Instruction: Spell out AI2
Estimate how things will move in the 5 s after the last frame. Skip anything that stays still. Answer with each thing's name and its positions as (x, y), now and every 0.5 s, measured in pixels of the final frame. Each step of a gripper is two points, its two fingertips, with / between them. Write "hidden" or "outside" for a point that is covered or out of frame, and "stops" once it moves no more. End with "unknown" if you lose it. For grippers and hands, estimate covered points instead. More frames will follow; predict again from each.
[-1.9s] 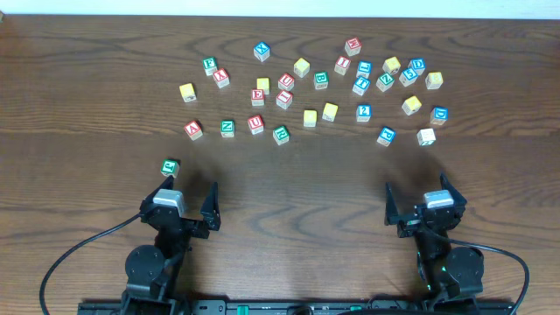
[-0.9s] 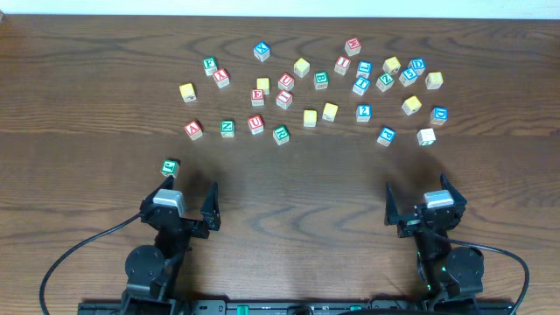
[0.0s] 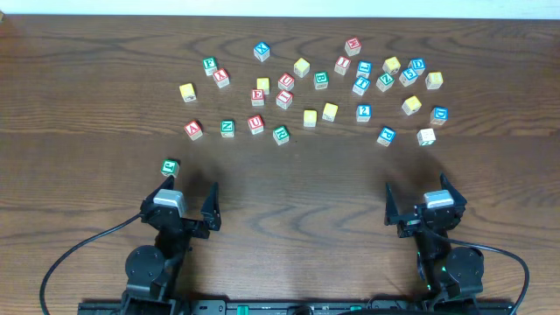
robot's left gripper: (173, 177)/(214, 183) (170, 167)/(213, 174) (159, 57)/(210, 64) (159, 57)/(213, 59) (133, 68)/(183, 52) (140, 85)/(185, 67) (145, 100)/(188, 82) (157, 118)/(197, 103) (162, 123)/(197, 102) (171, 133)/(205, 113) (172, 135)/(205, 115)

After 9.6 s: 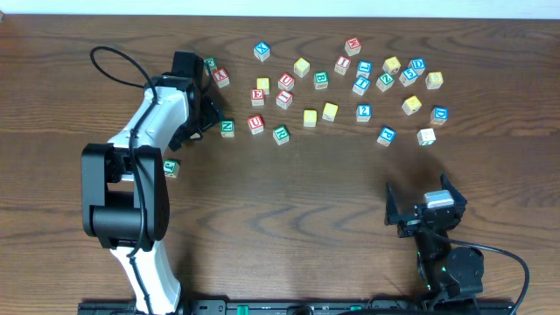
robot's left gripper: (178, 140)/(209, 120) (178, 137)/(210, 118) (180, 142)/(209, 125) (184, 135)/(206, 122) (185, 135)/(205, 122) (186, 137)/(204, 124) (189, 134)/(201, 125) (191, 133)/(199, 127) (191, 132)/(199, 127) (180, 110)/(190, 106) (208, 132)/(219, 132)

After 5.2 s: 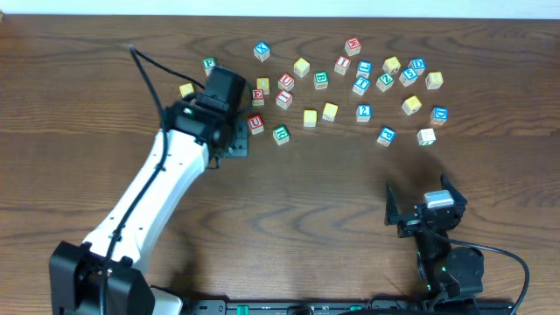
robot's left gripper: (221, 142)/(232, 143) (242, 159)/(252, 160) (245, 166)/(255, 165) (255, 175)/(265, 176) (254, 180)/(264, 180) (249, 179)/(268, 180) (248, 178)/(267, 178) (253, 139)/(281, 140) (257, 106)/(290, 109) (259, 93)/(289, 84) (261, 101)/(287, 86)

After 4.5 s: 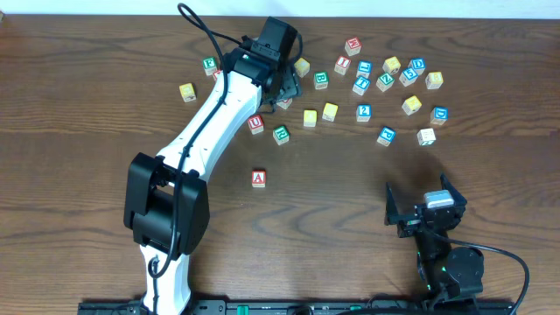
robot's left gripper: (259, 93)/(289, 84) (261, 101)/(287, 86) (276, 110)/(301, 96) (274, 104)/(299, 89) (275, 106)/(299, 91) (269, 106)/(293, 91) (268, 107)/(291, 91) (271, 109)/(294, 95) (272, 111)/(291, 99) (270, 113)/(288, 102) (260, 110)/(281, 102)

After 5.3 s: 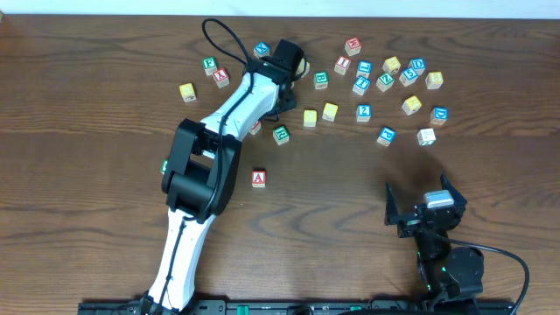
robot's left gripper: (257, 108)/(279, 101) (261, 100)/(283, 94) (262, 98)/(285, 92) (261, 98)/(283, 92) (259, 98)/(282, 92) (259, 98)/(282, 92) (259, 97)/(282, 92) (256, 104)/(279, 98) (259, 98)/(282, 92) (260, 96)/(283, 90) (258, 102)/(280, 96)

